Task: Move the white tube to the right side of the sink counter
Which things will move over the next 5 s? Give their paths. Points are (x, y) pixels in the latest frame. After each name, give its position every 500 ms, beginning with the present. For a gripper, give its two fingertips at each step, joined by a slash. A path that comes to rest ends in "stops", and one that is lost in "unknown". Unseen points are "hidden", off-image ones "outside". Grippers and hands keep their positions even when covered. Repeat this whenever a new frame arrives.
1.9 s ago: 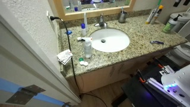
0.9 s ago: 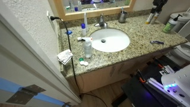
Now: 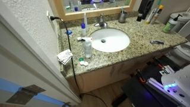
gripper: (143, 19)/(139, 21) (134, 19)/(131, 20) (125, 25)/(120, 28) (109, 30)/(104, 34) (104, 29)/(98, 33) (96, 32)/(91, 38) (95, 32)/(90, 38) (90, 34)/(85, 41) (88, 34)/(83, 41) (88, 34)/(84, 41) (86, 37)/(84, 41)

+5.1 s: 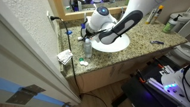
white toothpaste tube: (85, 39) (85, 38) (86, 35) (95, 24) (117, 9) (137, 3) (146, 7) (149, 12) (144, 15) (137, 17) (133, 20)
gripper: (86, 37)/(84, 40) (86, 38)/(86, 38) (85, 38)/(85, 38) (94, 25)/(94, 25) (117, 7)/(117, 7) (146, 3)/(146, 3) (145, 8)/(145, 8) (149, 11)/(149, 11) (143, 15)/(143, 15) (139, 16)/(139, 16) (132, 19)/(132, 19)

